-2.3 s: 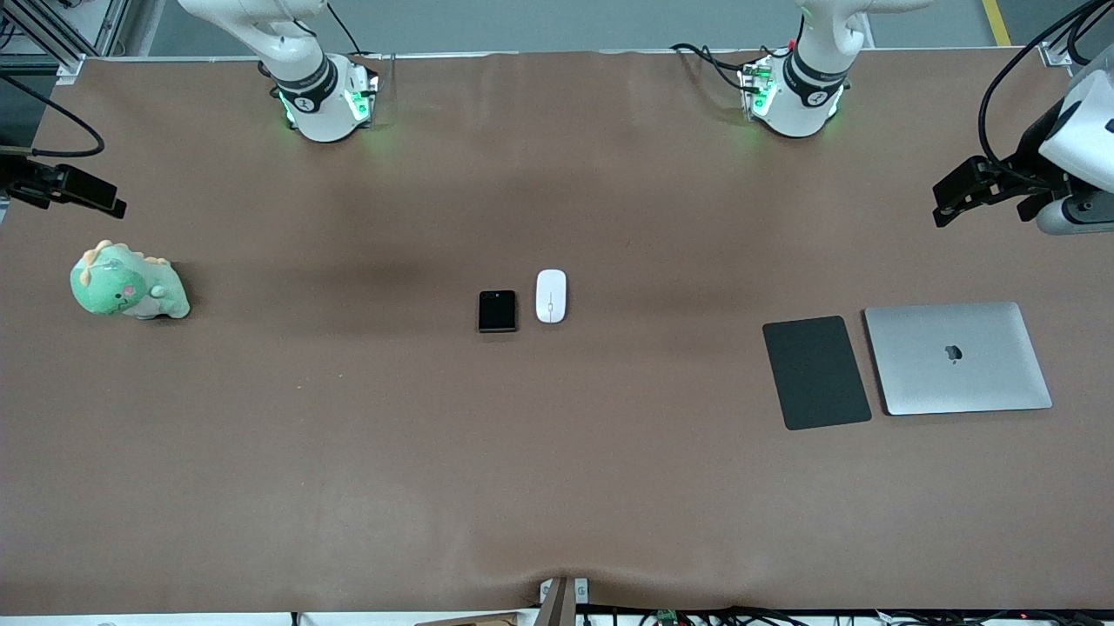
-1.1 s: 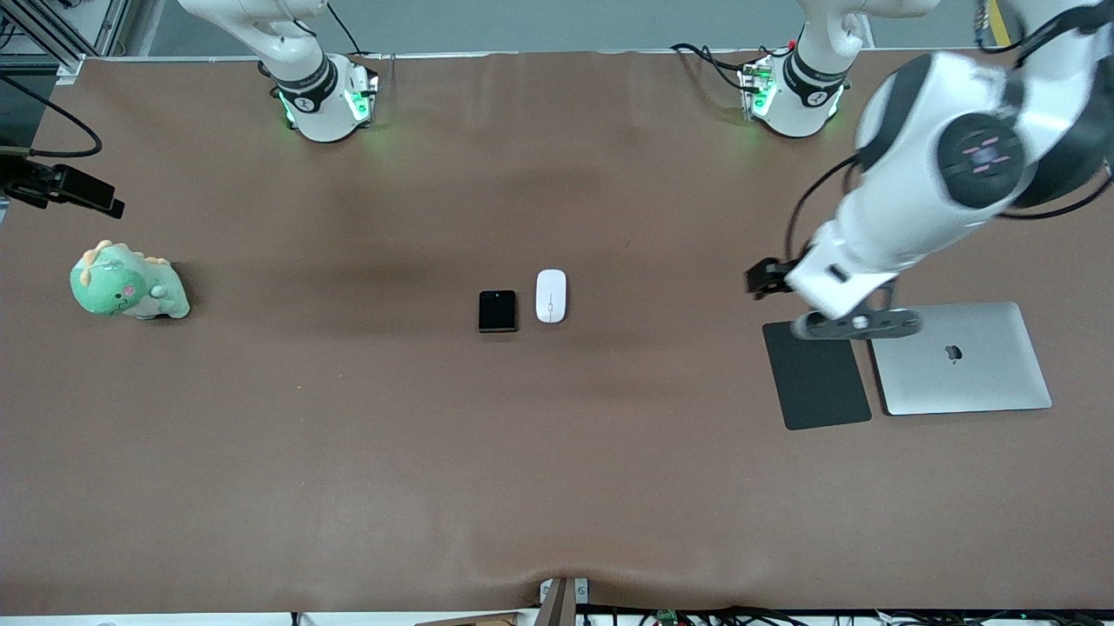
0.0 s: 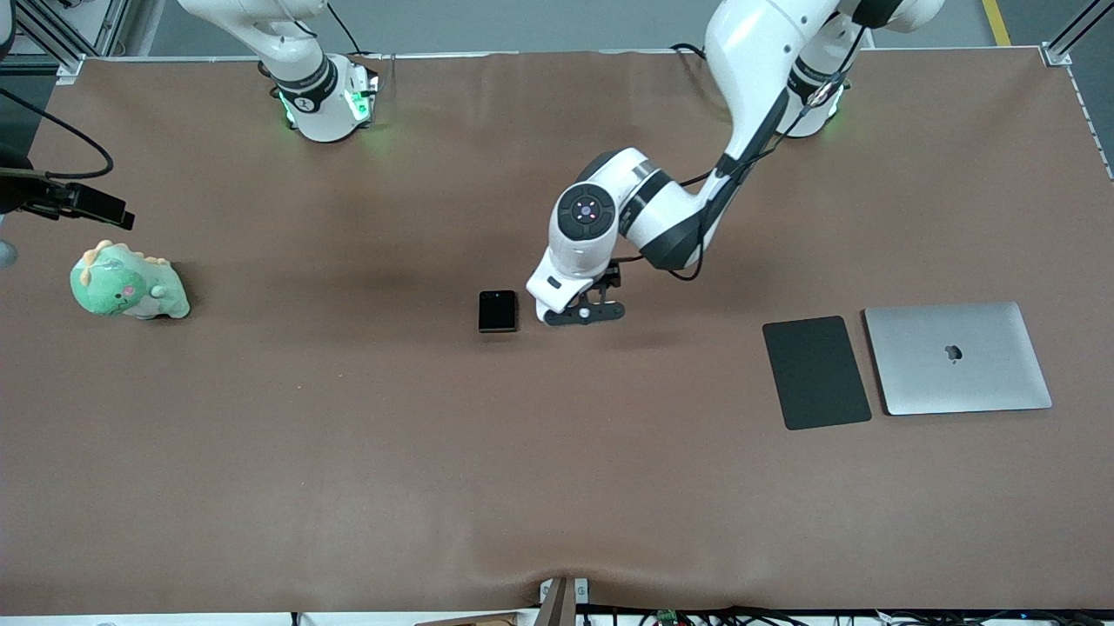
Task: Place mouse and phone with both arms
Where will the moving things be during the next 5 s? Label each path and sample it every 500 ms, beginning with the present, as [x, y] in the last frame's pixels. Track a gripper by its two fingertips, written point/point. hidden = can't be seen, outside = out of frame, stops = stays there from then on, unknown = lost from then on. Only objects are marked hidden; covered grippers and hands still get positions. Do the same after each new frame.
white computer mouse: [550, 296] hidden [550, 296] [550, 296] [552, 302] [554, 308] hidden [770, 365] [805, 375] [821, 381] [821, 380]
robot's left gripper: [549, 294]/[596, 289] [530, 296]/[574, 294] [531, 291]/[571, 290] [536, 291]/[566, 291] [534, 291]/[562, 290] [559, 325]/[590, 323] [673, 362]/[707, 358] [760, 369]/[793, 364] [803, 377]/[835, 375] stops
robot's right gripper: [63, 214]/[130, 223] [87, 240]/[151, 248] [114, 260]/[174, 268] [154, 270]/[210, 276] [207, 280]/[260, 282] [256, 291]/[307, 289] [310, 291]/[361, 289] [374, 298]/[424, 299] [422, 309]/[469, 309] [448, 318]/[494, 317] [468, 321]/[512, 321]

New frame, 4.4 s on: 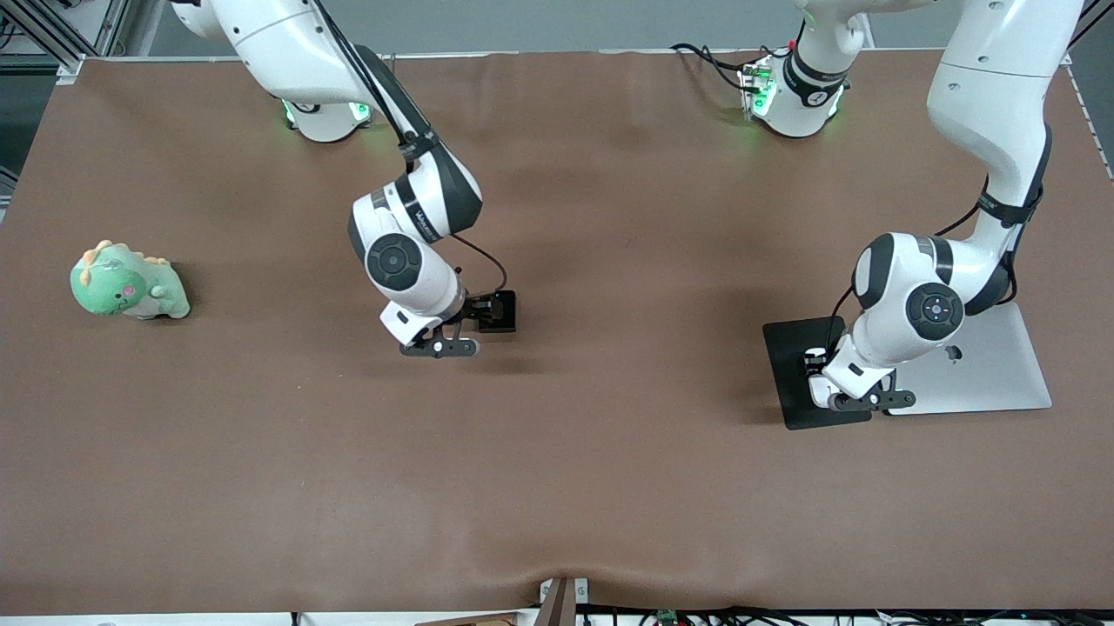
small black phone: [498, 311] [498, 311] [498, 311] [498, 311] [484, 318] [451, 327] [394, 331] [338, 322] [283, 315] [260, 312] [259, 310]
robot's left gripper: [807, 375]/[838, 373] [805, 376]/[835, 375] [802, 376]/[836, 376] [804, 384]/[852, 384] [872, 370]/[933, 367] [969, 306]/[1045, 297] [962, 241]/[1043, 234] [959, 223]/[1038, 216] [955, 224]/[1033, 217] stops
robot's right gripper: [445, 317]/[491, 316] [467, 321]/[511, 321] [476, 314]/[519, 317] [481, 311]/[522, 313] [480, 313]/[516, 315] [432, 324]/[469, 330] [378, 328]/[414, 334] [324, 323]/[359, 326] [261, 316]/[296, 318] [240, 309]/[274, 310] [236, 307]/[274, 308]

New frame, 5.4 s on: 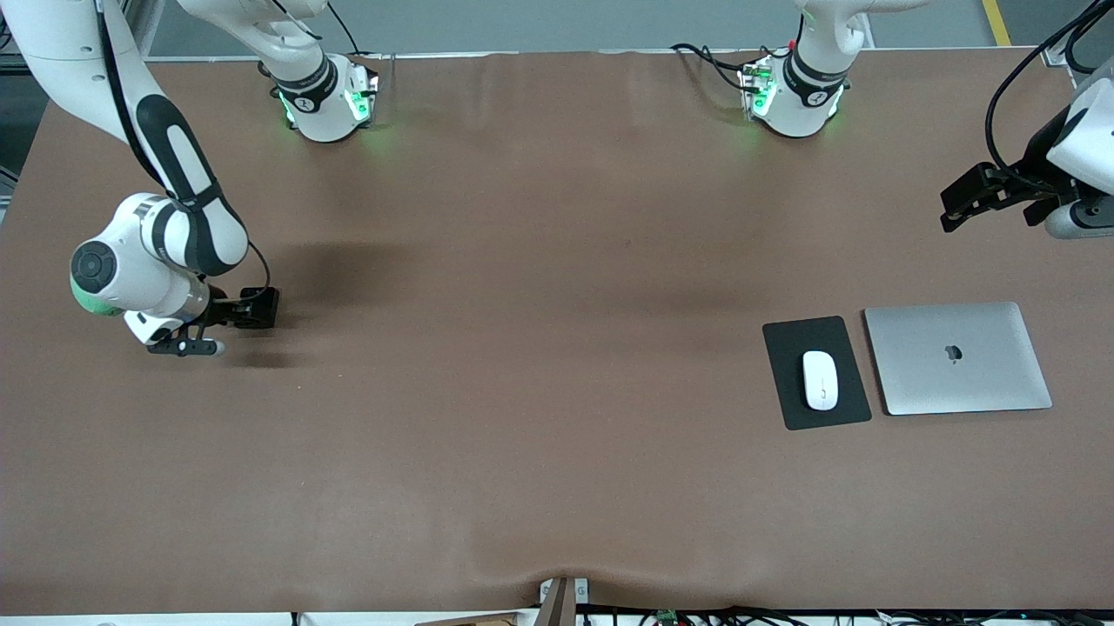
robot's left gripper: [948, 226]/[1024, 220] [945, 225]/[1022, 220] [946, 222]/[1022, 216] [947, 220]/[1024, 215] [952, 214]/[1030, 209] [960, 203]/[1041, 202] [956, 200]/[1036, 199] [949, 196]/[1027, 194] [941, 196]/[1015, 192] stops
robot's right gripper: [226, 319]/[267, 320] [191, 341]/[236, 340] [145, 360]/[196, 358] [74, 357]/[138, 353] [26, 329]/[99, 321] [17, 272]/[92, 264] [15, 222]/[86, 221] [11, 216]/[82, 216] stops

